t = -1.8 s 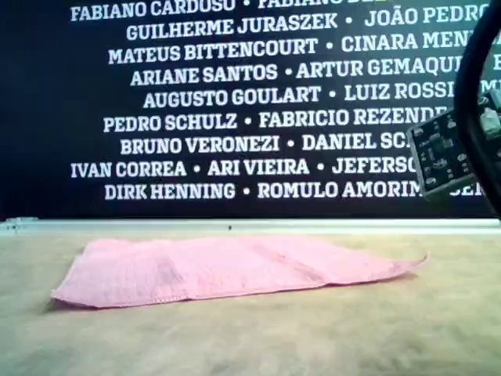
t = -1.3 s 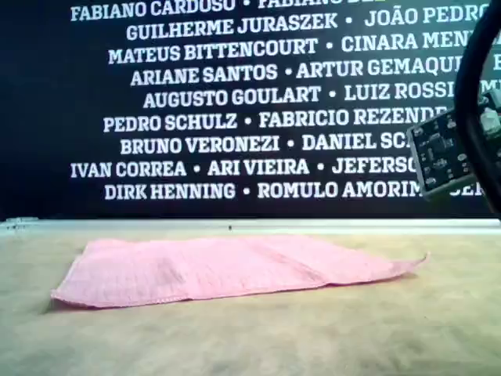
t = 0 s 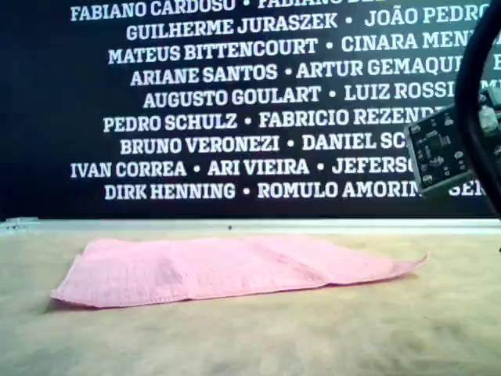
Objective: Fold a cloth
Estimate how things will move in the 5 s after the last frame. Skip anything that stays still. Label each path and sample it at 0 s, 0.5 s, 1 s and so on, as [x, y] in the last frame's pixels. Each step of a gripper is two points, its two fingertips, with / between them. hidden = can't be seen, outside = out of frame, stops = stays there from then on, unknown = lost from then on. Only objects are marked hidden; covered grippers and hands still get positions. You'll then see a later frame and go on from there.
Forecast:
left gripper: outside outside outside outside [14, 288]/[62, 241] [22, 305]/[78, 255] [35, 322]/[89, 270] [61, 310]/[106, 262] [62, 309]/[108, 261] [71, 302]/[112, 260] [86, 287]/[111, 265]
right gripper: outside outside [468, 237]/[446, 201] [453, 246]/[432, 210] [430, 261]/[410, 225] [421, 273]/[402, 239] [420, 275]/[401, 241] [418, 277]/[399, 242] [413, 282]/[396, 246] [407, 277]/[392, 245] [407, 277]/[397, 256]

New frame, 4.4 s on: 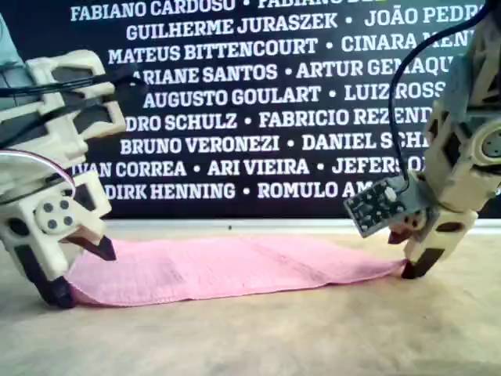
pink cloth: [219, 268] [220, 267] [220, 267] [220, 266] [217, 266] [213, 267] [199, 268] [188, 269] [192, 265] [209, 247] [211, 238]
left gripper: [68, 305]/[112, 258] [83, 290]/[111, 264] [94, 277]/[109, 267] [89, 280]/[99, 263] [72, 290]/[83, 269] [43, 296]/[56, 277] outside outside outside [46, 233]/[51, 223] [84, 220]/[87, 212]
right gripper: [407, 277]/[391, 243] [407, 277]/[396, 254] [406, 277]/[400, 263] [406, 277]/[402, 266] [404, 275]/[399, 264] [391, 266]/[387, 255] [383, 269]/[378, 255] [377, 271]/[372, 255] [372, 261]/[368, 247] [352, 217]/[349, 209] [337, 199]/[336, 193]

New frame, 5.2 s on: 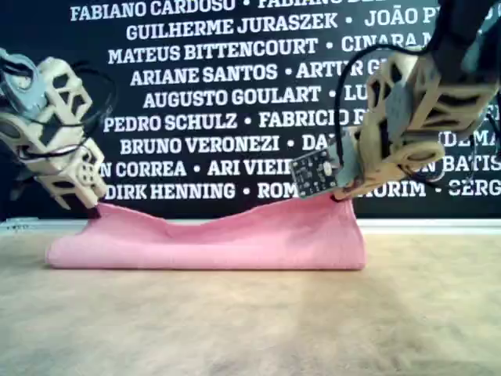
left gripper: [95, 218]/[98, 209] [106, 229]/[110, 221] [103, 227]/[109, 209] [52, 159]/[64, 145] [12, 104]/[28, 93] outside outside outside outside outside [23, 274]/[47, 237]
right gripper: [334, 201]/[333, 195] [333, 205]/[331, 200] [341, 206]/[337, 193] [365, 134]/[353, 119] [384, 77]/[366, 60] outside [409, 37]/[399, 23] [412, 72]/[404, 53] [406, 104]/[398, 86] [382, 201]/[376, 185] [353, 247]/[347, 225]

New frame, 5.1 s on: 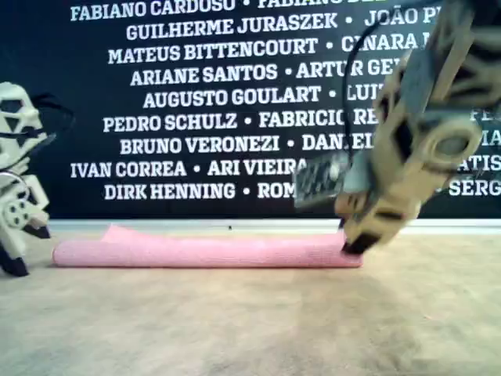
pink cloth: [210, 251] [210, 251] [210, 251] [210, 250] [209, 251] [208, 252] [207, 253] [199, 257] [190, 262] [188, 269] [188, 276]
left gripper: [23, 274]/[47, 237] [65, 266]/[88, 230] [85, 267]/[105, 230] [90, 267]/[107, 233] [80, 266]/[95, 238] [68, 264]/[80, 242] [56, 262]/[65, 246] [32, 264]/[41, 245] [6, 266]/[15, 244] outside outside
right gripper: [347, 253]/[341, 229] [345, 266]/[339, 239] [342, 268]/[336, 243] [338, 267]/[335, 246] [339, 266]/[336, 247] [341, 264]/[339, 247] [343, 263]/[341, 247] [346, 257]/[344, 241] [349, 251]/[347, 235] [354, 252]/[350, 233] [360, 256]/[352, 232]

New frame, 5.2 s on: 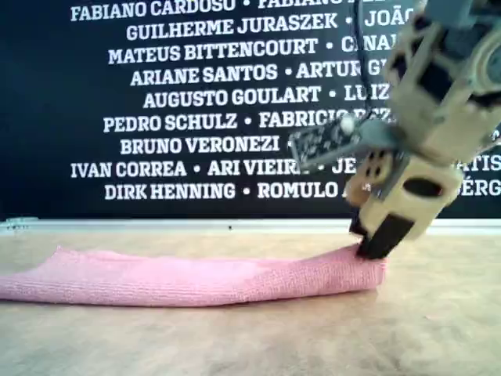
pink cloth: [188, 279] [189, 282] [189, 282] [189, 282] [189, 282] [189, 282] [189, 281] [185, 264] [132, 265] [107, 269] [97, 272]
right gripper: [362, 257]/[353, 232] [425, 240]/[409, 210] [435, 254]/[415, 218] [412, 306]/[389, 269] [367, 315]/[344, 280] [355, 311]/[338, 280] [345, 298]/[340, 280] [280, 216]/[275, 208] [128, 216]/[124, 208] [57, 232]/[53, 224] [46, 220]/[37, 209]

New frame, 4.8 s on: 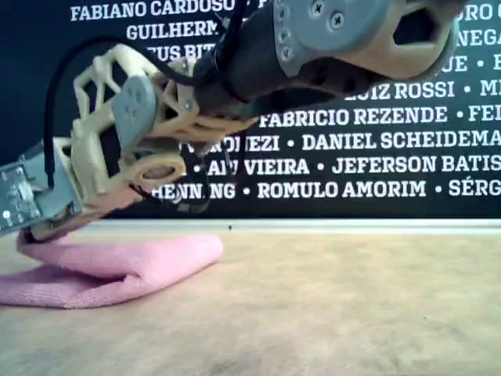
right gripper: [31, 242]/[25, 235] [64, 195]/[52, 179] [98, 147]/[78, 123] [254, 132]/[237, 106] [419, 119]/[405, 91] [477, 172]/[463, 148] outside outside [499, 254]/[487, 247] stops

